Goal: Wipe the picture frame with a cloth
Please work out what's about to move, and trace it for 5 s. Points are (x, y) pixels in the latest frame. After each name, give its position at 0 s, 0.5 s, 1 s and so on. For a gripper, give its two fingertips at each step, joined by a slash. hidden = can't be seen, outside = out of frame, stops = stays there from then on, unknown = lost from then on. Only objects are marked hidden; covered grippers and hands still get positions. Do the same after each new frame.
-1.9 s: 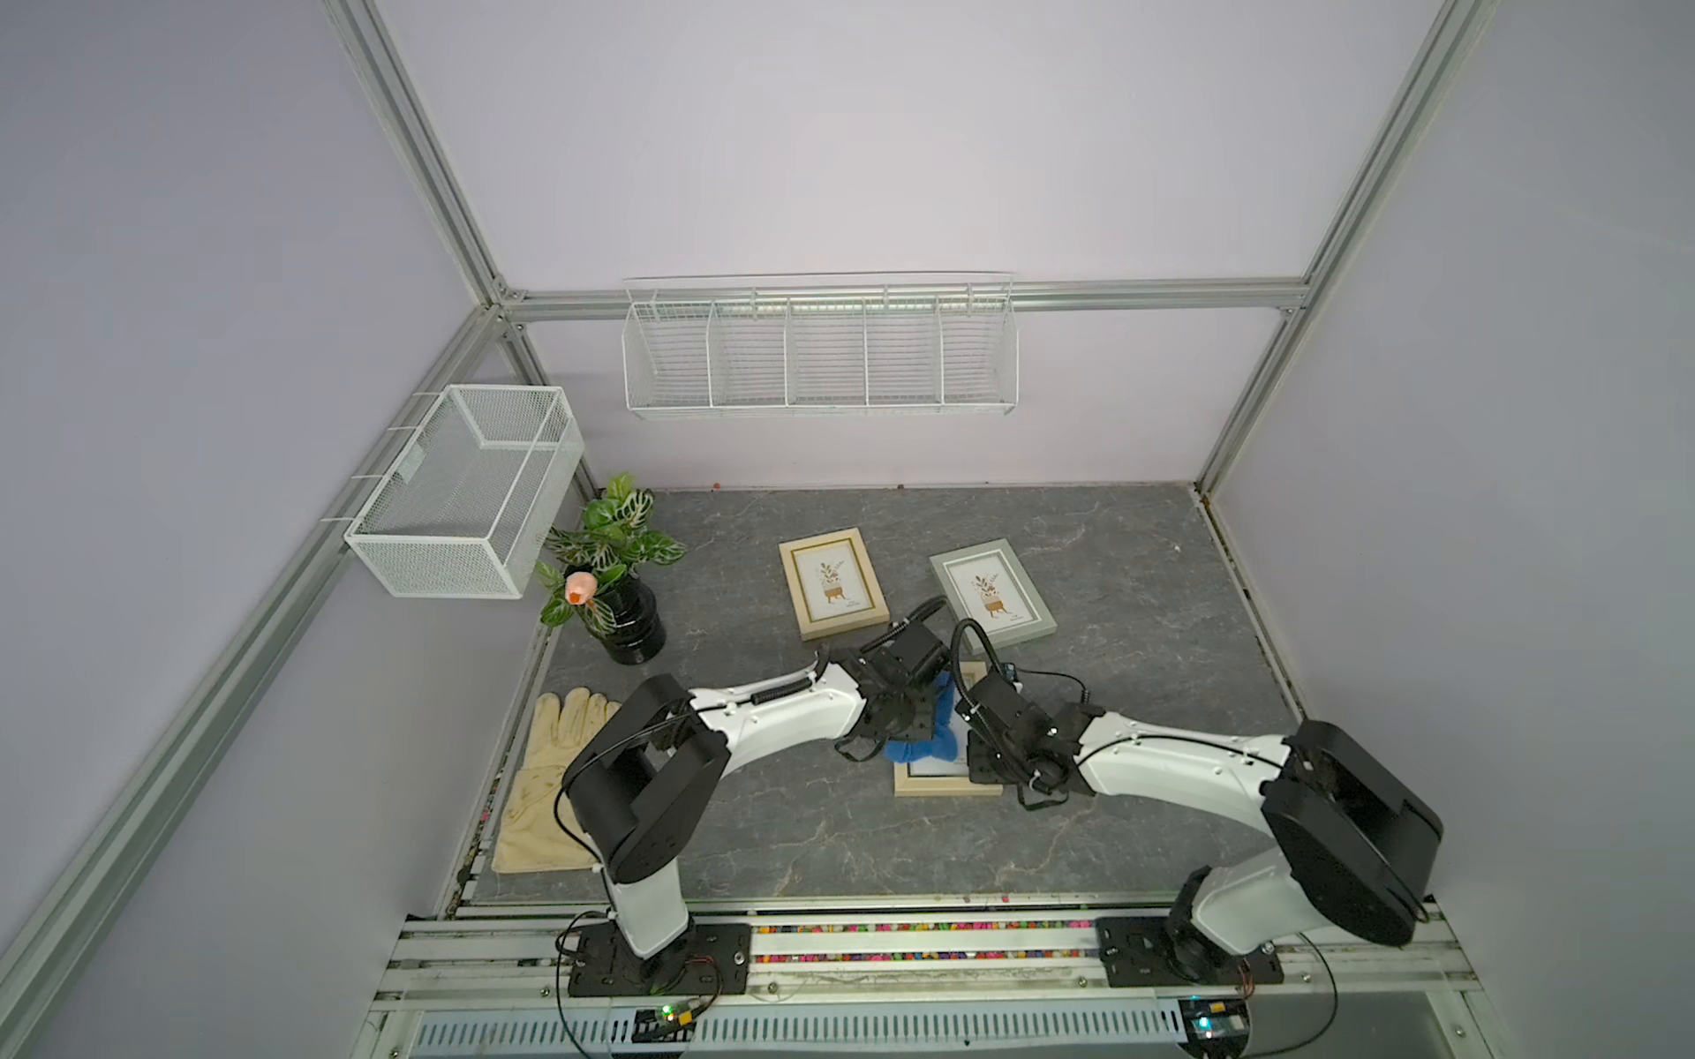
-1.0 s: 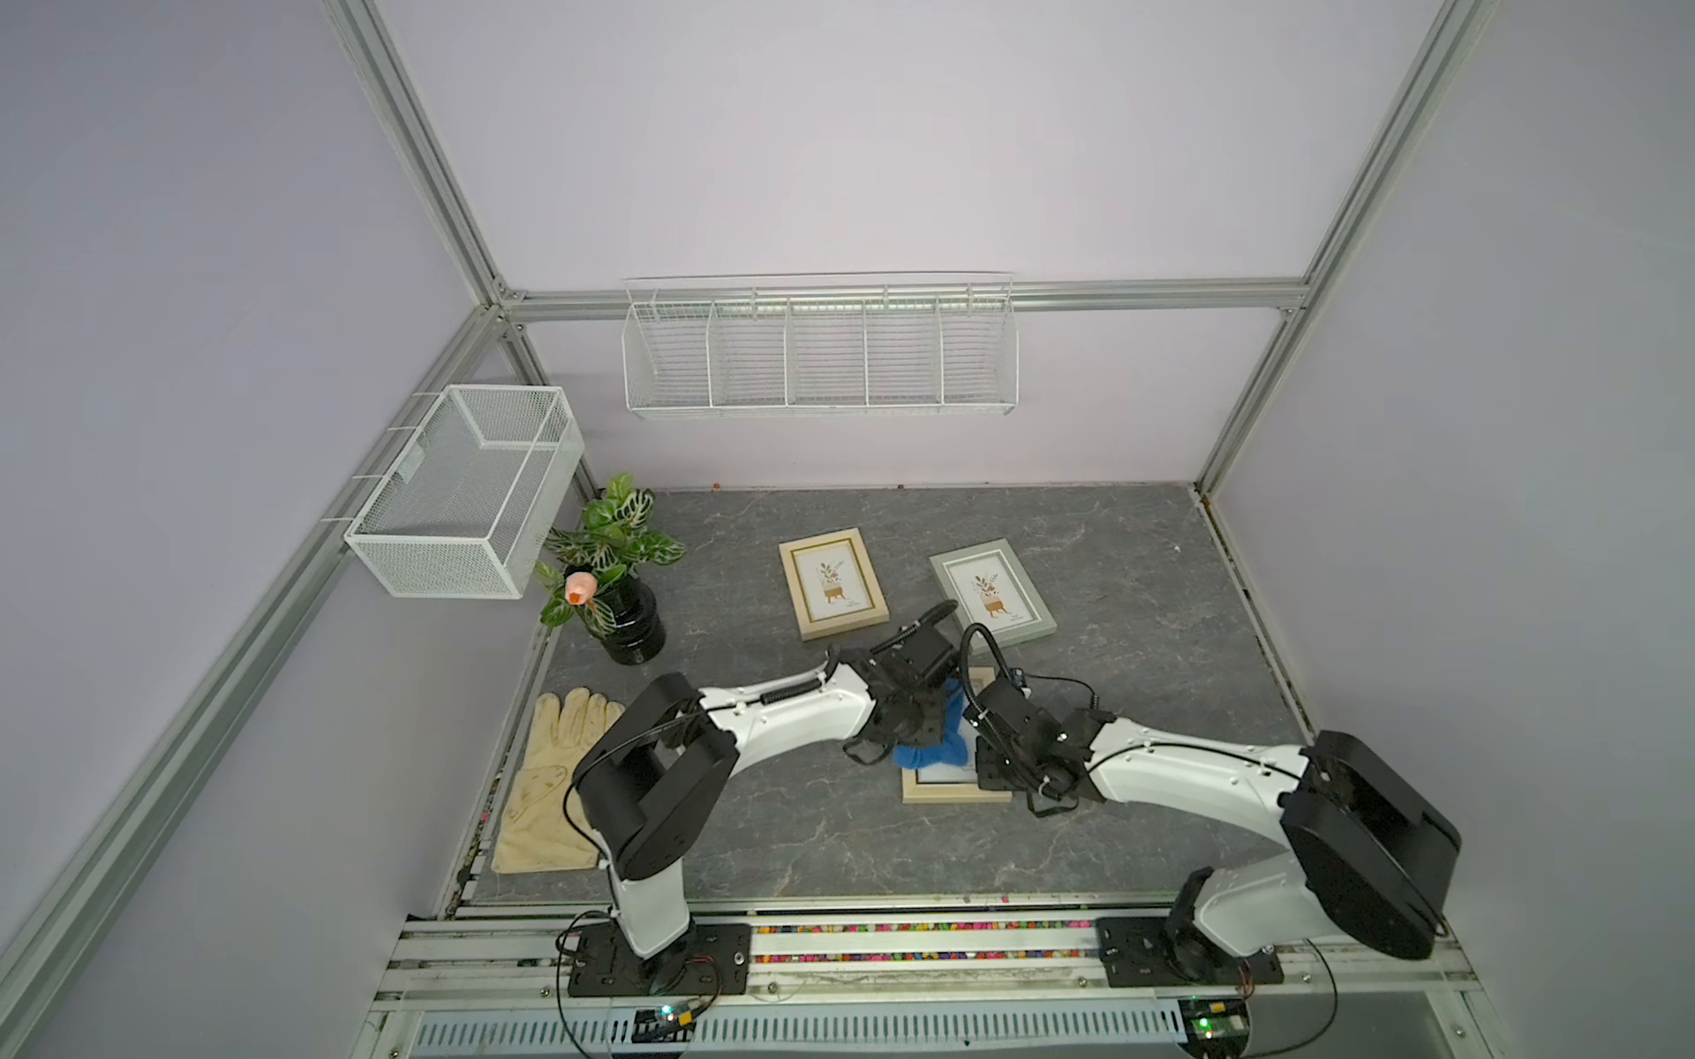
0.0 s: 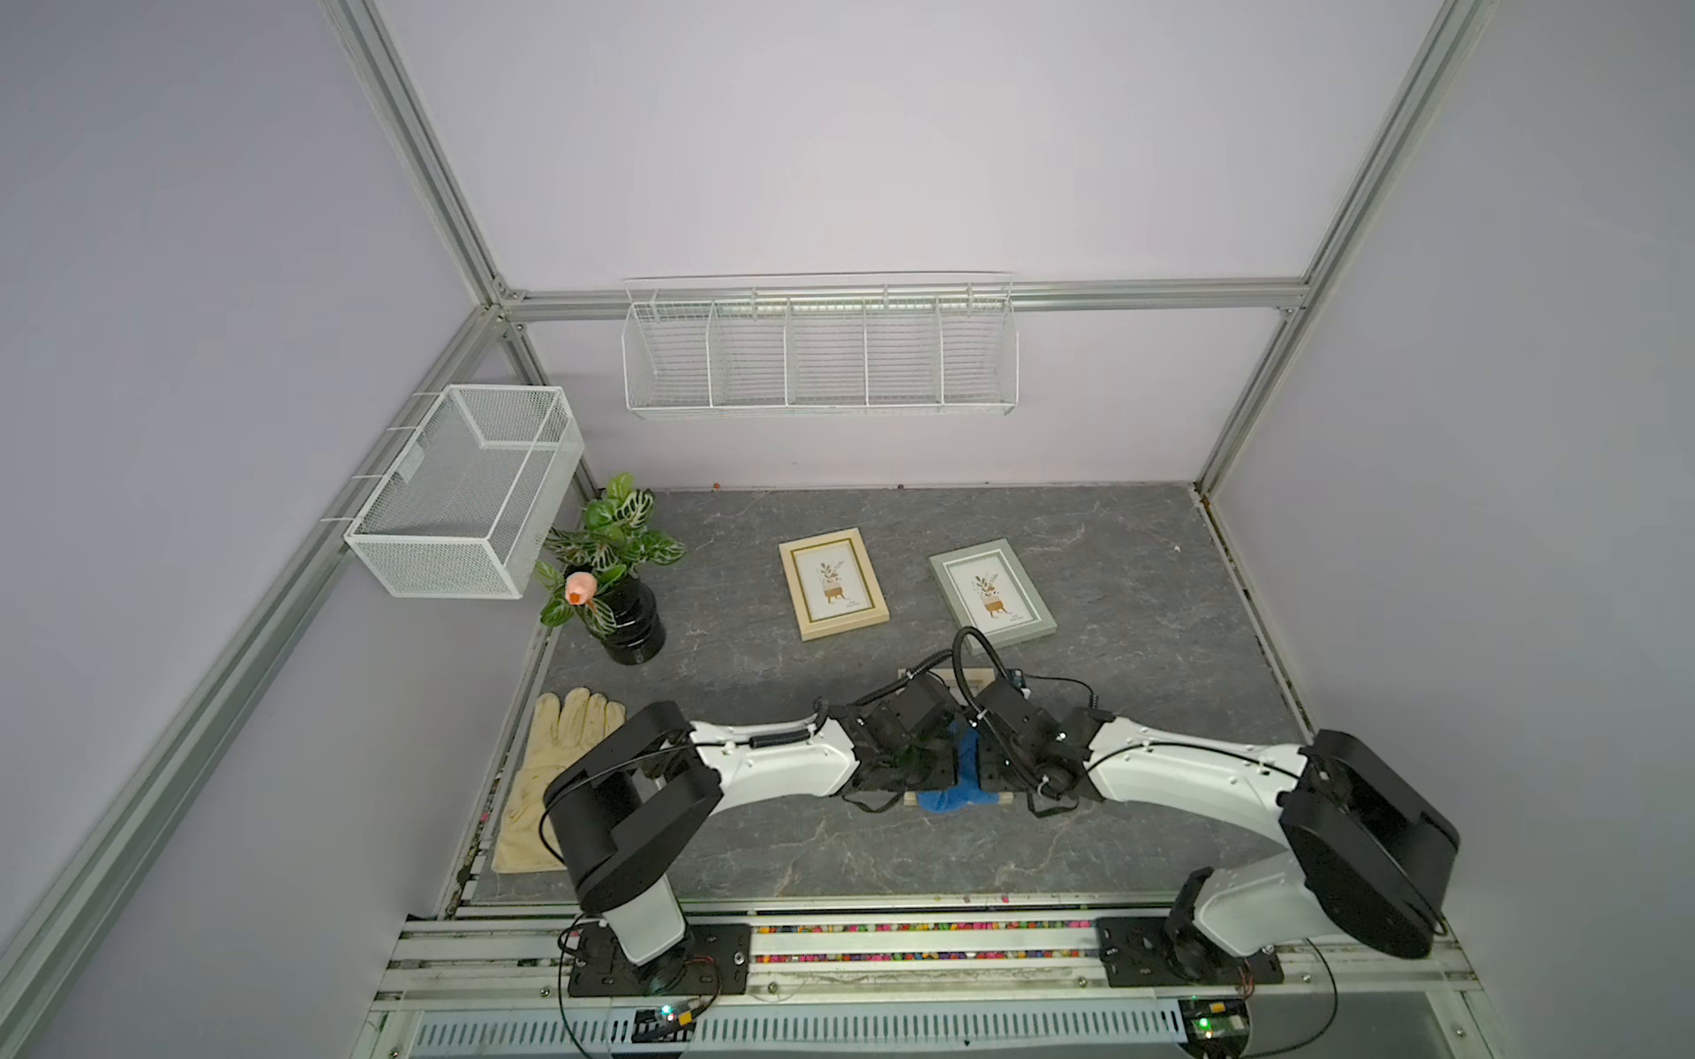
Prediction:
blue cloth: (953, 765) (953, 762) (948, 755) (972, 678) (960, 693) (940, 716) (923, 742) (914, 742) (883, 729) (889, 710) (897, 675)
wooden picture frame: (956, 739) (956, 739) (956, 739) (956, 739) (956, 739) (949, 730) (936, 715) (938, 698) (948, 665) (962, 644) (964, 641)
grey picture frame: (993, 593) (993, 593) (993, 593) (993, 593) (993, 593) (993, 593) (993, 593) (999, 590) (1015, 580) (1031, 568) (1033, 567)
robot's left gripper: (944, 769)/(951, 769) (943, 767)/(949, 767) (940, 758)/(946, 757) (965, 690)/(970, 689) (902, 679)/(908, 679) (917, 729)/(923, 728) (920, 749)/(926, 749) (897, 749)/(903, 748) (866, 731)/(872, 731) (873, 713)/(879, 713) (881, 686)/(887, 685)
robot's right gripper: (987, 761)/(1002, 762) (986, 761)/(1001, 762) (985, 761)/(1000, 761) (986, 760)/(1001, 761) (986, 759)/(1001, 759) (979, 754)/(994, 755) (968, 738)/(982, 738) (964, 729)/(978, 729) (977, 683)/(991, 685) (988, 665)/(1018, 670) (987, 658)/(1037, 667)

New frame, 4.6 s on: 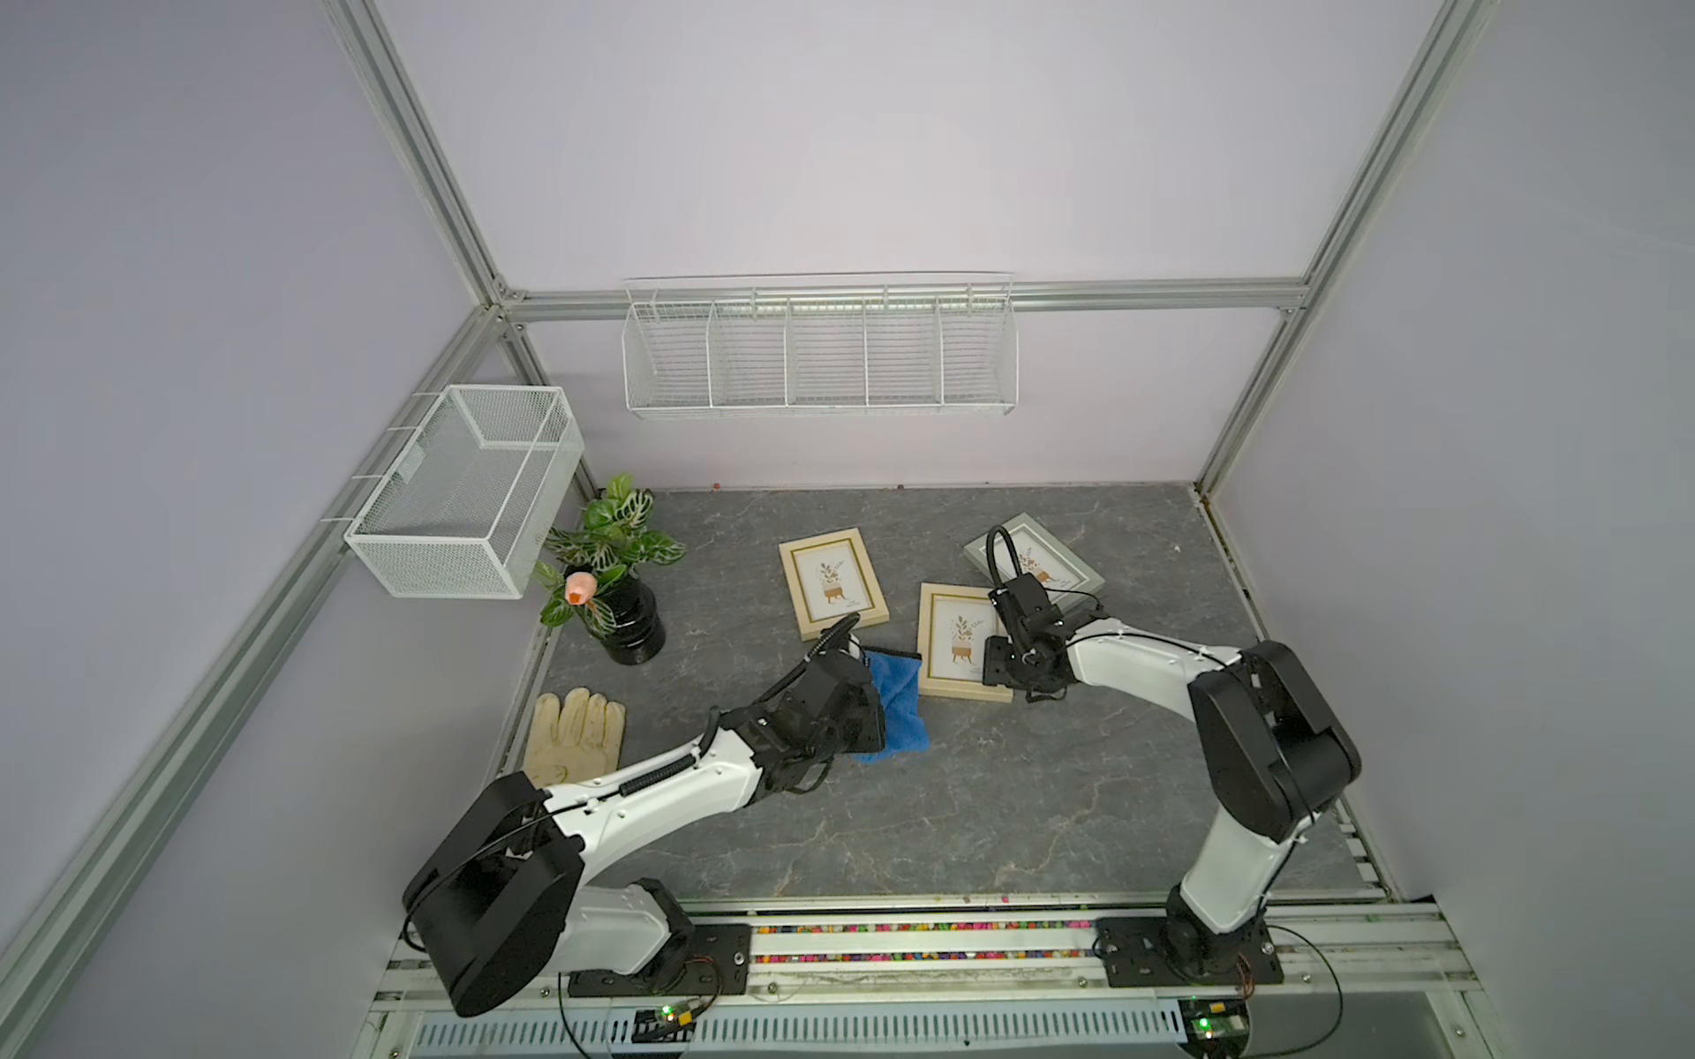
blue cloth: (890, 707) (900, 672) (935, 662) (965, 677) (990, 697) (1015, 717) (952, 711) (857, 695) (870, 743) (900, 758) (912, 762)
robot's left gripper: (873, 712)/(879, 711) (886, 680)/(892, 679) (931, 670)/(937, 670) (957, 674)/(962, 675) (950, 677)/(955, 678) (864, 657)/(898, 655) (741, 671)/(788, 654) (658, 703)/(713, 667) (654, 715)/(709, 676) (665, 714)/(720, 676) (667, 712)/(729, 674)
robot's right gripper: (986, 665)/(1021, 671) (988, 666)/(1037, 675) (977, 685)/(1011, 698) (974, 672)/(999, 686) (973, 682)/(979, 686) (994, 689)/(996, 689) (977, 677)/(978, 677) (844, 659)/(846, 659) (902, 758)/(906, 758) (930, 769)/(960, 774) (974, 722)/(1035, 730)

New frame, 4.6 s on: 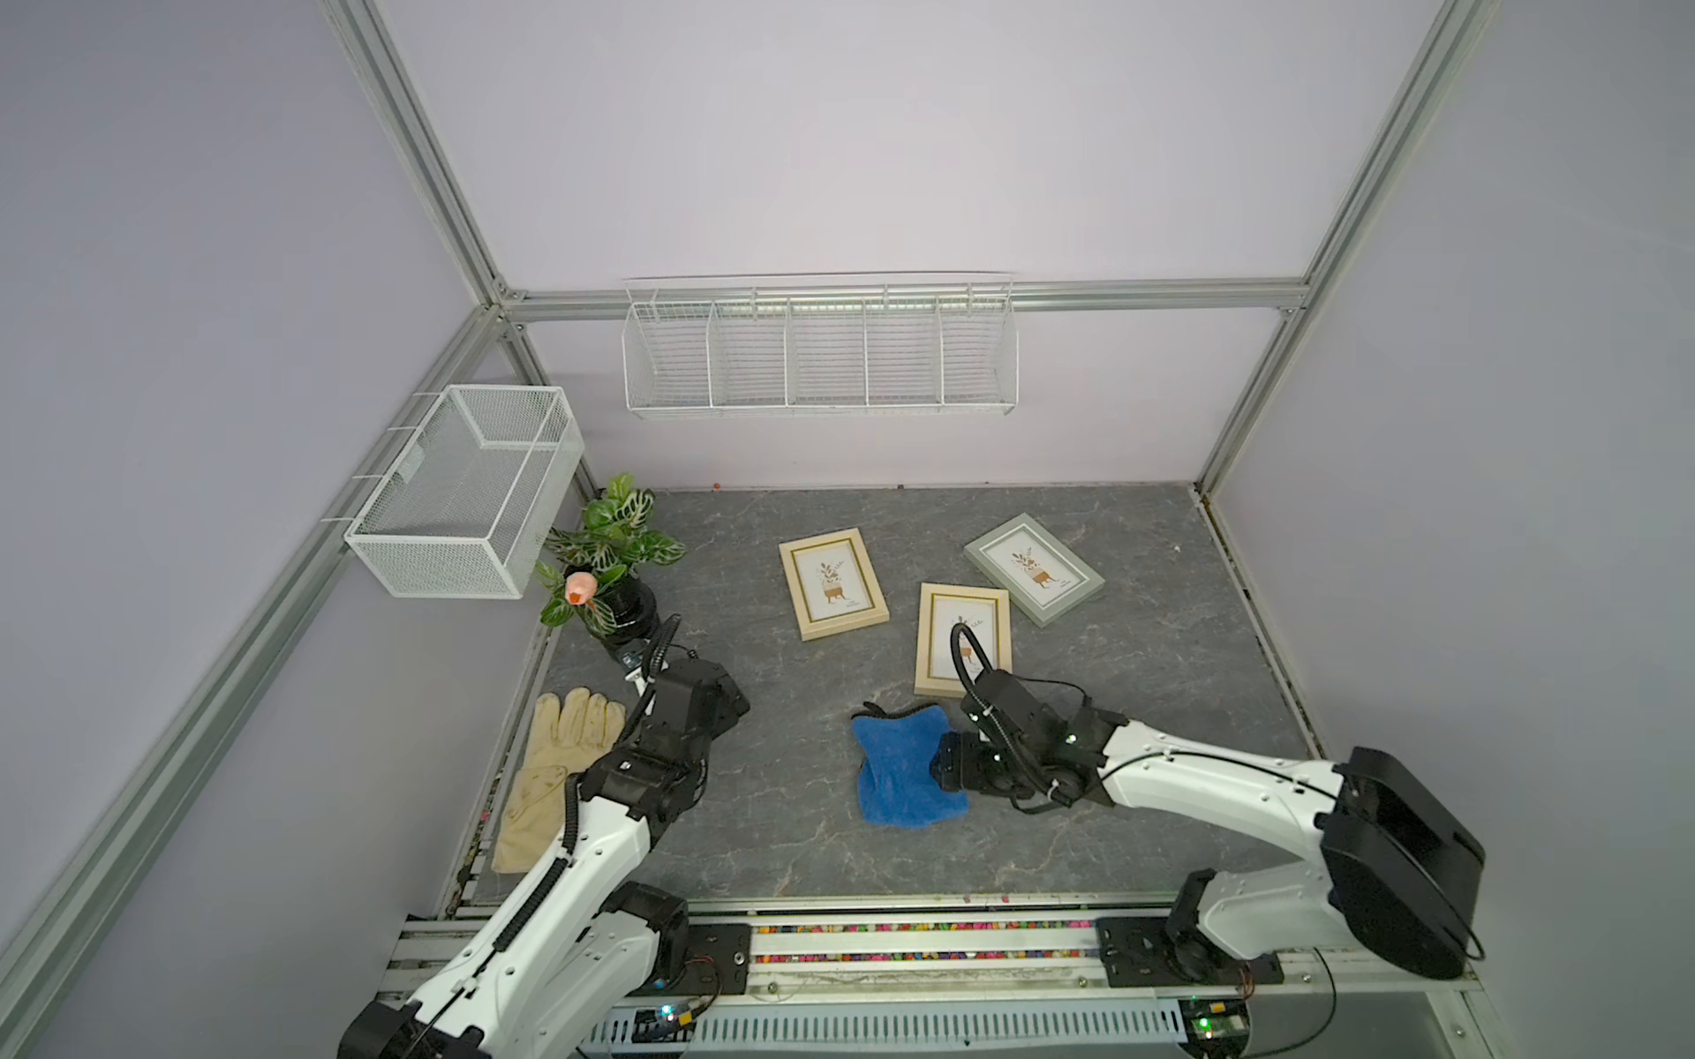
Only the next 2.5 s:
robot's left gripper: (667, 712)/(721, 675) (662, 705)/(726, 668) (644, 664)/(713, 636) (645, 649)/(713, 639) (654, 628)/(722, 621) (638, 635)/(703, 623)
robot's right gripper: (930, 767)/(976, 774) (1000, 705)/(1061, 713) (1058, 669)/(1121, 672) (1128, 638)/(1192, 651) (1129, 634)/(1191, 645) (1118, 627)/(1177, 635)

